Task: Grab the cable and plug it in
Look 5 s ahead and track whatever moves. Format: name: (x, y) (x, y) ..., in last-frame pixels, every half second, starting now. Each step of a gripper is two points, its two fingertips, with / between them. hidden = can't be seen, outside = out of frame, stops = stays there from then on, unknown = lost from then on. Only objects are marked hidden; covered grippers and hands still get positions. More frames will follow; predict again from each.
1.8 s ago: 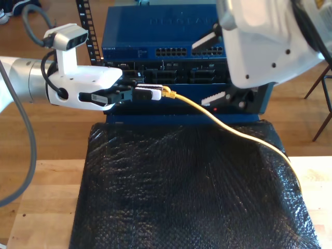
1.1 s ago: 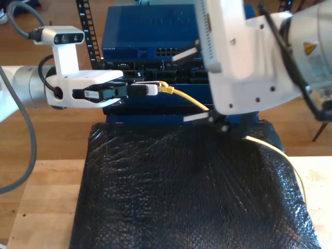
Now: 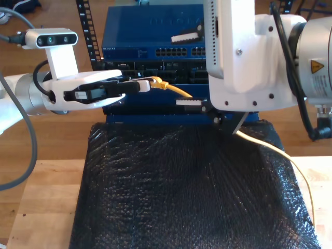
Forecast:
robot's right gripper: (184, 101)/(179, 45) (176, 112)/(167, 57) (176, 109)/(168, 56) (172, 109)/(165, 62) (171, 103)/(166, 66) (170, 100)/(166, 69) (168, 99)/(163, 69) (164, 99)/(160, 76) (163, 97)/(160, 78) (160, 99)/(156, 79) (159, 97)/(156, 80)

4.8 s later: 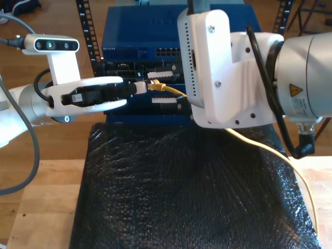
yellow ethernet cable: (243, 138) (247, 132) (249, 130) (248, 130) (248, 125) (259, 122) (273, 125) (277, 132) (280, 138) (283, 144) (284, 144)
robot's left gripper: (149, 93)/(145, 93) (148, 94)/(144, 94) (149, 86)/(134, 88) (153, 77)/(119, 82) (146, 80)/(131, 84) (116, 80)/(105, 87) (94, 110)/(88, 124) (67, 133)/(58, 156) (24, 169)/(5, 198) (1, 212)/outside outside
robot's right gripper: (160, 98)/(156, 80) (158, 92)/(156, 85) (158, 93)/(156, 85) (155, 92)/(154, 85) (149, 84)/(148, 77) (180, 76)/(179, 70) (215, 84)/(215, 79) (225, 100)/(226, 95) (228, 116)/(228, 112) (231, 121)/(232, 117) (234, 122)/(234, 118)

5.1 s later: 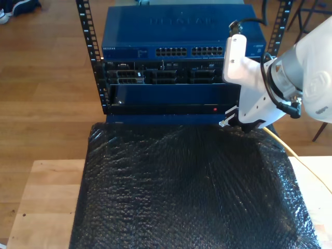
yellow ethernet cable: (284, 144) (284, 144) (285, 143) (287, 141) (290, 139) (290, 136) (290, 139) (292, 141) (292, 144) (292, 149) (292, 153)
robot's right gripper: (234, 122)/(234, 118) (234, 123)/(235, 119) (239, 123)/(240, 119) (243, 121)/(244, 117) (248, 117)/(249, 113) (243, 99)/(243, 95) (238, 105)/(239, 101) (235, 86)/(236, 82) (237, 84)/(237, 80) (232, 75)/(233, 71) (229, 79)/(230, 75)

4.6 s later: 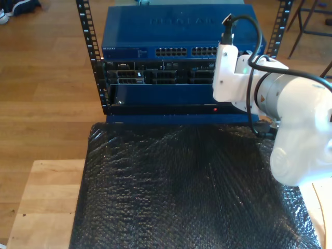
yellow ethernet cable: (293, 150) (292, 153) (292, 152) (293, 153) (293, 152) (296, 153) (295, 152) (294, 152) (293, 151) (291, 146) (289, 142)
robot's right gripper: (232, 77)/(232, 72) (229, 79)/(229, 75) (229, 76)/(229, 72) (233, 78)/(234, 74) (237, 78)/(238, 74) (239, 79)/(240, 75) (236, 82)/(238, 79) (237, 81)/(238, 78) (236, 78)/(238, 75) (231, 70)/(232, 67) (233, 63)/(234, 60)

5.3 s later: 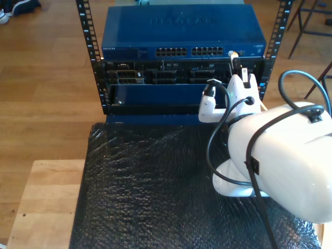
yellow ethernet cable: (289, 141) (283, 142) (282, 141) (280, 142) (278, 142) (276, 143) stops
robot's right gripper: (234, 63)/(235, 61) (228, 65)/(228, 63) (230, 63)/(230, 61) (226, 60)/(227, 58) (224, 61)/(224, 59) (223, 62)/(224, 60) (222, 64)/(223, 61) (221, 62)/(222, 59) stops

